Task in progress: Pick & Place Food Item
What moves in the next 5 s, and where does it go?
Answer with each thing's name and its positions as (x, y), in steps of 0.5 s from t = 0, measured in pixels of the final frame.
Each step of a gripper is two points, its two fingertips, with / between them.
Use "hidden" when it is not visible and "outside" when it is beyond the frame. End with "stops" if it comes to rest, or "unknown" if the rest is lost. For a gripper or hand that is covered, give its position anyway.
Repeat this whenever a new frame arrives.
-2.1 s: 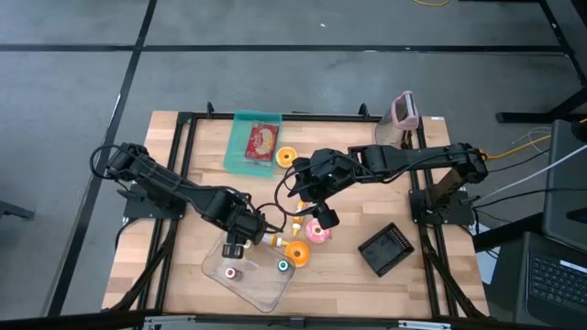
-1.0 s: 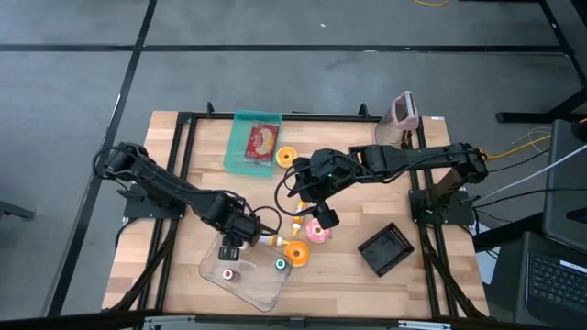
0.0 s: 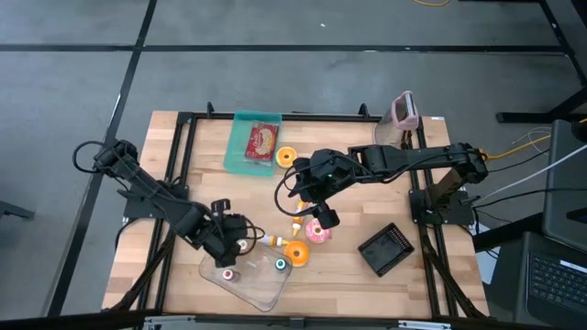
robot's left gripper: (237, 229)/(238, 238) (239, 218)/(242, 228) (213, 215)/(215, 225) (214, 207)/(216, 217) stops
robot's right gripper: (295, 216)/(288, 199) (280, 181)/(280, 163) (266, 200)/(266, 189) (253, 209)/(254, 201) (252, 220)/(253, 211) (245, 229)/(245, 222) (243, 232)/(243, 224) (241, 234)/(241, 226) stops

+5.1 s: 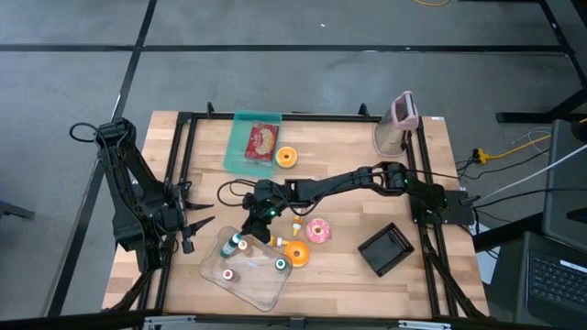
teal paint bottle: (231, 245) (231, 246) (230, 247) (229, 247) (229, 247) (229, 247) (230, 247) (230, 247) (229, 249) (226, 254) (224, 257)
yellow and white glue bottle: (271, 240) (271, 240) (271, 240) (271, 240) (271, 240) (271, 240) (271, 240) (271, 240) (272, 240) (275, 238) (277, 222)
robot's left gripper: (214, 207)/(216, 217) (214, 207)/(216, 217) (214, 207)/(216, 217) (214, 208)/(216, 217) (230, 227)/(231, 238) (256, 199)/(258, 212) (262, 204)/(260, 216) (271, 218)/(267, 229) (271, 233)/(267, 244) (275, 235)/(271, 245) (285, 220)/(283, 226)
robot's right gripper: (241, 234)/(241, 230) (241, 232)/(241, 232) (241, 233)/(241, 233) (232, 235)/(231, 232) (236, 240)/(230, 227) (261, 212)/(260, 198) (296, 190)/(298, 176) (313, 182)/(316, 169) (316, 184)/(320, 171) (316, 184)/(320, 171) (316, 179)/(320, 166)

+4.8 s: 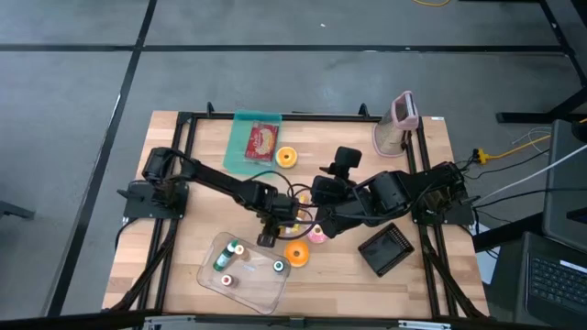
yellow and white glue bottle: (280, 230) (273, 211) (261, 200) (238, 229) (256, 271) (270, 272) (260, 264) (256, 262) (262, 265) (269, 280) (267, 284)
robot's left gripper: (280, 227)/(278, 234) (287, 209)/(285, 216) (271, 196)/(268, 204) (243, 229)/(239, 237) (259, 275)/(255, 282) (284, 275)/(281, 283) (263, 261)/(261, 268) (260, 258)/(259, 266) (261, 256)/(259, 271) (257, 253)/(254, 269) (262, 236)/(259, 251)
robot's right gripper: (316, 181)/(320, 168) (316, 179)/(320, 167) (310, 186)/(315, 173) (302, 196)/(306, 185) (305, 182)/(312, 172) (307, 178)/(315, 169) (307, 179)/(315, 169) (307, 178)/(315, 169) (307, 179)/(315, 169) (307, 178)/(316, 169) (310, 174)/(319, 165)

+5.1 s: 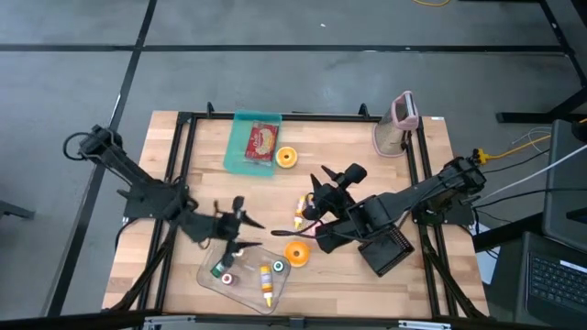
yellow and white glue bottle: (300, 212) (300, 212) (300, 212) (300, 212) (302, 212) (302, 211) (299, 209) (294, 207) hidden (264, 211) (254, 245)
robot's left gripper: (265, 230)/(262, 244) (273, 201)/(271, 213) (286, 192)/(282, 202) (287, 186)/(278, 191) (298, 211)/(289, 214) (302, 217)/(293, 217) (302, 217)/(294, 218) (301, 213)/(296, 216) (283, 204)/(281, 211) (270, 197)/(270, 204) (254, 251)/(250, 259)
robot's right gripper: (312, 174)/(321, 165) (327, 169)/(338, 160) (329, 163)/(339, 155) (324, 171)/(332, 161) stops

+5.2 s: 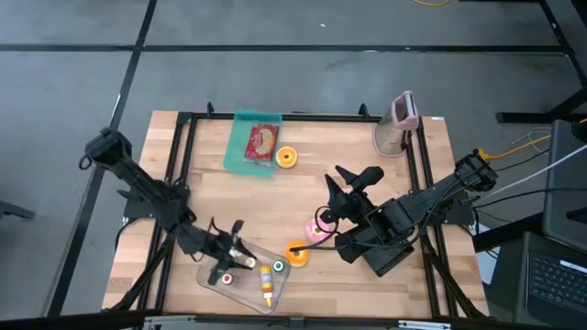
robot's left gripper: (256, 260)/(253, 267) (261, 264)/(258, 271) (259, 260)/(256, 269) (262, 264)/(257, 275) (260, 223)/(258, 235) (271, 197)/(270, 208) stops
robot's right gripper: (327, 174)/(335, 165) (326, 175)/(334, 166) (326, 175)/(334, 166) (326, 176)/(334, 166) (324, 177)/(332, 167) (297, 171)/(301, 160) (326, 188)/(331, 179) (330, 214)/(336, 206) (319, 218)/(324, 210) (320, 226)/(325, 218) (320, 226)/(325, 218)

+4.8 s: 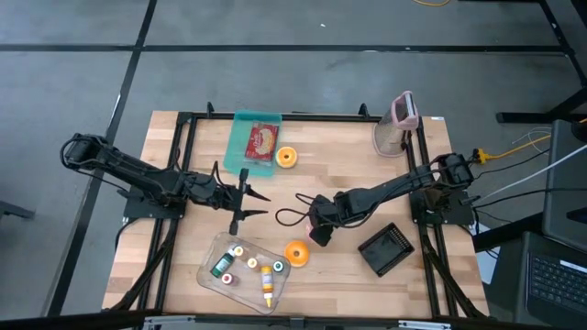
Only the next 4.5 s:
pink frosted donut: (318, 230) (318, 230) (324, 215) (363, 222) (381, 242) (381, 248) (381, 251) hidden (381, 251) (381, 251)
robot's right gripper: (320, 227)/(325, 219) (321, 228)/(324, 223) (324, 213)/(324, 213) (374, 214)/(374, 214) (392, 243)/(392, 242) (384, 246)/(384, 246) (379, 251)/(388, 245) (367, 253)/(376, 242) (315, 231)/(320, 220) (304, 250)/(310, 241)

